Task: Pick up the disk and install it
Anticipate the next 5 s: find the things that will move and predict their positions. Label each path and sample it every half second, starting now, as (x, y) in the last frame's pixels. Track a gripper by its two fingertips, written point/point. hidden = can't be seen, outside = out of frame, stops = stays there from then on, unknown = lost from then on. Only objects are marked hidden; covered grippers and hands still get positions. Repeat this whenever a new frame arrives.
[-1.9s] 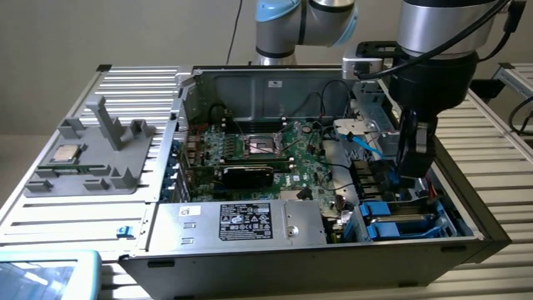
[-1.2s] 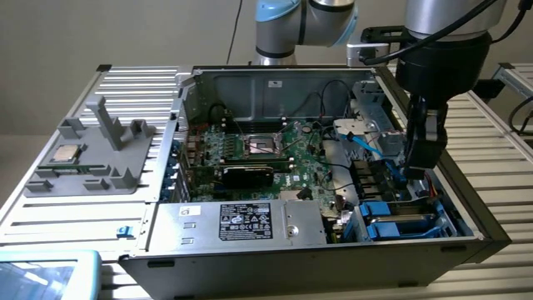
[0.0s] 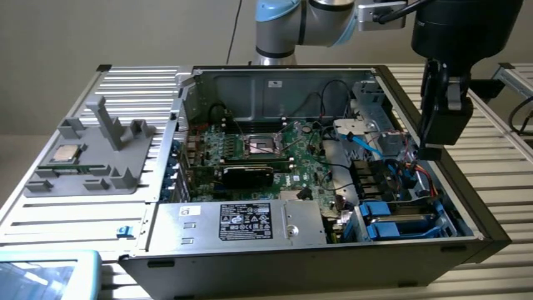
gripper: (427, 135)/(429, 156) (427, 135)/(429, 156) (427, 135)/(429, 156) (427, 135)/(429, 156) (430, 140)/(432, 162) (430, 144)/(432, 166) (426, 144)/(429, 166) (420, 145)/(424, 167) (419, 145)/(423, 167) (416, 144)/(422, 167) (412, 145)/(419, 167)

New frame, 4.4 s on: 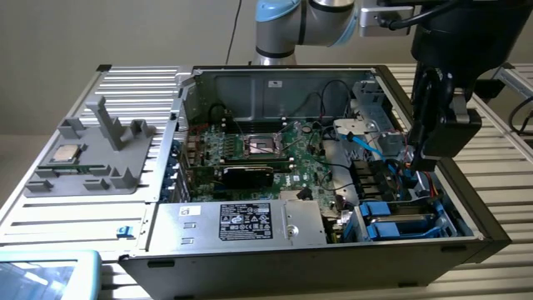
gripper: (417, 144)/(423, 167) (412, 145)/(419, 167) (414, 144)/(421, 166) (414, 145)/(420, 168) (413, 148)/(419, 172) (415, 151)/(421, 176) (419, 158)/(426, 185) (422, 159)/(429, 186) (423, 158)/(431, 185) (424, 158)/(434, 185) (424, 157)/(436, 185)

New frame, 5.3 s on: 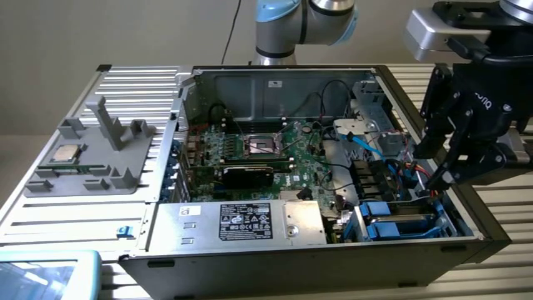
gripper: (424, 157)/(437, 185) (426, 156)/(441, 184) (435, 155)/(451, 183) (441, 155)/(458, 182) (441, 156)/(459, 183) (442, 159)/(460, 187) (441, 166)/(457, 191) (438, 175)/(452, 197) (434, 179)/(448, 202) (428, 181)/(443, 203) (426, 181)/(441, 202)

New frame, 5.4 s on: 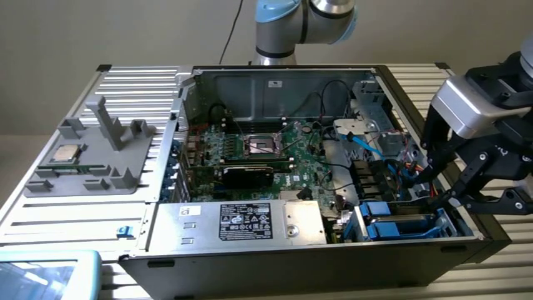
gripper: (425, 181)/(440, 203) (424, 181)/(440, 202) (424, 185)/(440, 207) (422, 189)/(439, 211) (421, 191)/(438, 212) (421, 188)/(437, 209) (421, 188)/(437, 209) (423, 189)/(439, 210) (423, 190)/(439, 211) stops

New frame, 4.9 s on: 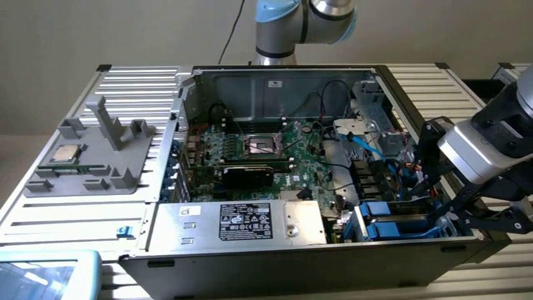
gripper: (420, 192)/(437, 213) (418, 190)/(434, 211) (417, 189)/(432, 210) (416, 191)/(431, 212) (416, 191)/(431, 212) (417, 191)/(432, 212) (420, 196)/(427, 207) (422, 199)/(425, 204) (423, 198)/(427, 202) (428, 194)/(432, 198) (430, 196)/(434, 200)

